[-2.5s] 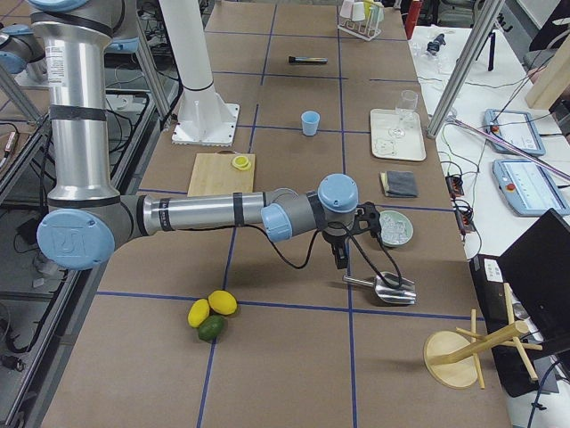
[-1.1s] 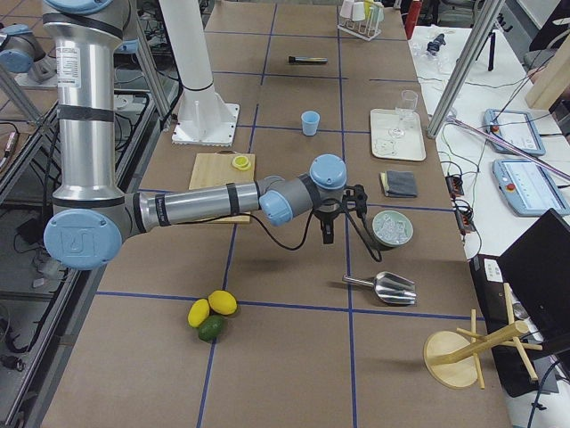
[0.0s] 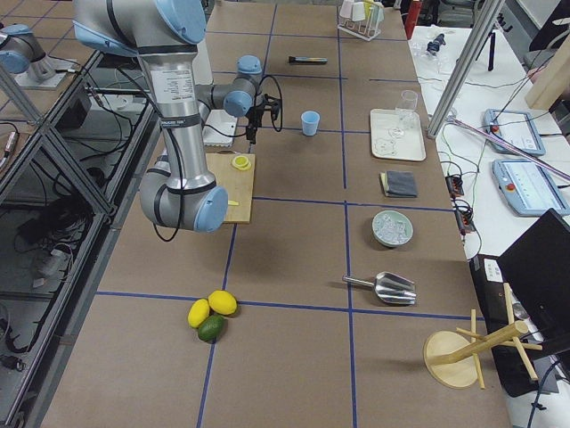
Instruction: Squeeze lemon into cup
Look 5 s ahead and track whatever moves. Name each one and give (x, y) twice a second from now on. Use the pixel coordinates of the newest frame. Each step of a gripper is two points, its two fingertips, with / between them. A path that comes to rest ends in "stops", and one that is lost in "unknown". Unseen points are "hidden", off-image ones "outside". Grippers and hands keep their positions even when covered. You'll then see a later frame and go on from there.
yellow lemon slice: (240, 160) (240, 160) (240, 160) (240, 160) (240, 160) (240, 160) (240, 161) (240, 161) (240, 161) (240, 154) (261, 139)
robot's right gripper: (259, 129)/(253, 144) (250, 142)/(244, 155) (249, 154)/(242, 167) (248, 155)/(241, 168) (246, 156)/(239, 169) (244, 159)/(239, 169) (243, 158)/(240, 164) (242, 159)/(241, 162) (243, 157)/(242, 160) (243, 153)/(242, 155) (258, 136)/(257, 138)

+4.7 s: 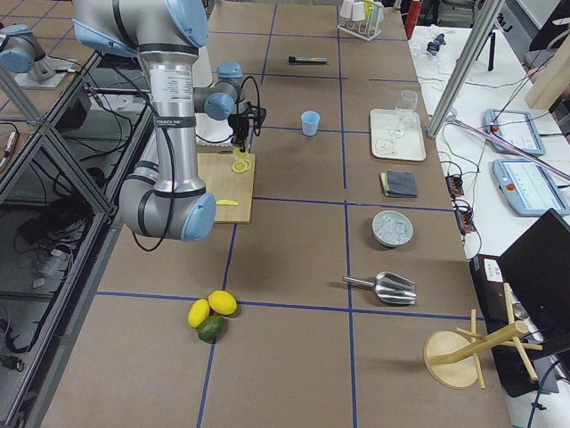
yellow lemon slice: (240, 152) (270, 132) (301, 112) (316, 103) (313, 109) (309, 115) (309, 119) (310, 121) hidden hidden hidden
robot's left gripper: outside outside outside outside outside outside outside outside outside (325, 20)/(323, 26) (322, 42)/(321, 50)
robot's right gripper: (244, 150)/(243, 152) (269, 125)/(268, 127) (307, 101)/(306, 103) (323, 101)/(322, 103) (316, 109)/(315, 111) (311, 112)/(310, 114) (310, 112)/(308, 117) (311, 110)/(307, 119) (315, 107)/(309, 121) (314, 126)/(308, 144) (312, 144)/(309, 163)

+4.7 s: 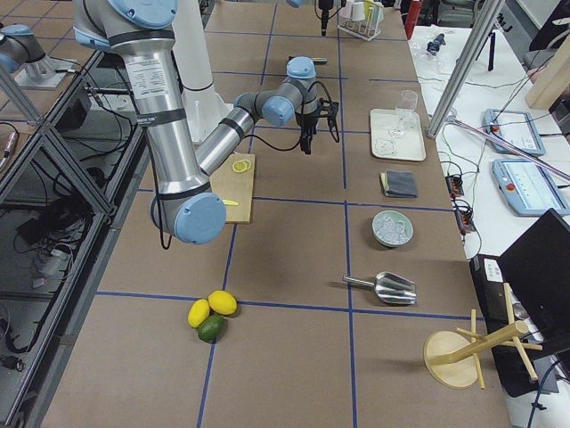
metal muddler with black tip: (308, 61) (308, 61) (309, 59) (309, 57) (312, 57) (319, 60) (325, 64) (330, 68) (327, 78) (324, 87) (321, 95)
robot's left gripper: (324, 28)/(323, 35) (321, 47)/(320, 55) (318, 55)/(317, 63) (316, 59)/(316, 61) (323, 51)/(322, 54) (337, 38)/(337, 40) (338, 53)/(335, 55) (340, 61)/(337, 64) (340, 70)/(338, 73) (335, 79)/(333, 83) (334, 86)/(332, 89)
robot's right gripper: (313, 135)/(308, 153) (312, 145)/(309, 164) (312, 145)/(309, 164) (312, 146)/(309, 165) (313, 145)/(309, 164) (315, 147)/(311, 165) (320, 156)/(316, 175) stops

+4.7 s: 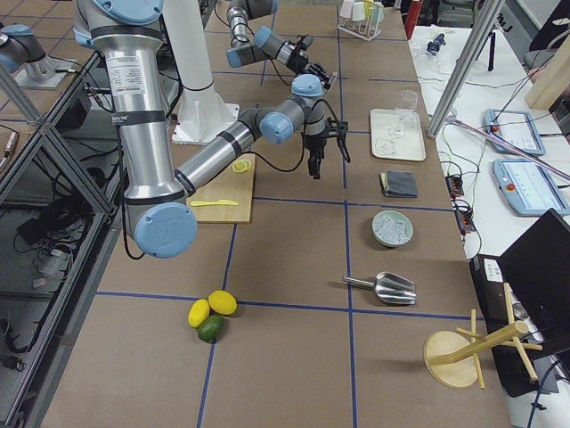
metal muddler with black tip: (323, 90) (321, 97) (318, 103) (316, 103) (321, 92) (328, 75) (329, 63) (319, 58) (310, 54) (305, 54) (305, 57)
robot's left gripper: (334, 82)/(333, 85) (332, 88)/(330, 91) (329, 94)/(327, 98) (328, 95)/(326, 99) (326, 72)/(323, 76) (332, 57)/(329, 60) (347, 50)/(345, 53) (344, 42)/(343, 44) (318, 48)/(318, 51) (315, 52)/(315, 55) (314, 56)/(314, 58)
robot's right gripper: (321, 160)/(317, 178) (321, 160)/(317, 179) (320, 160)/(317, 179) (320, 160)/(317, 179) (321, 160)/(317, 179) (321, 160)/(317, 179) (322, 166)/(320, 185) (325, 188)/(327, 209) (325, 202)/(329, 226) stops

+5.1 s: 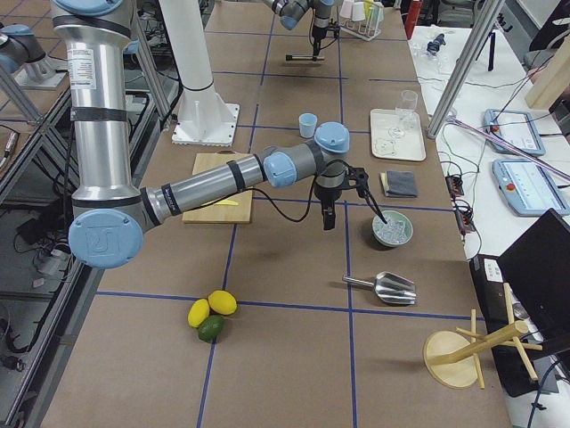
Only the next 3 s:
robot's left gripper: (314, 57)/(314, 60) (313, 60)/(313, 64) (317, 45)/(314, 53) (328, 2)/(323, 11) outside outside outside
robot's right gripper: (324, 205)/(327, 228) (324, 204)/(327, 228) (324, 204)/(328, 228) (326, 211)/(328, 236) (326, 241)/(329, 269) (326, 250)/(329, 279) (326, 250)/(328, 280)

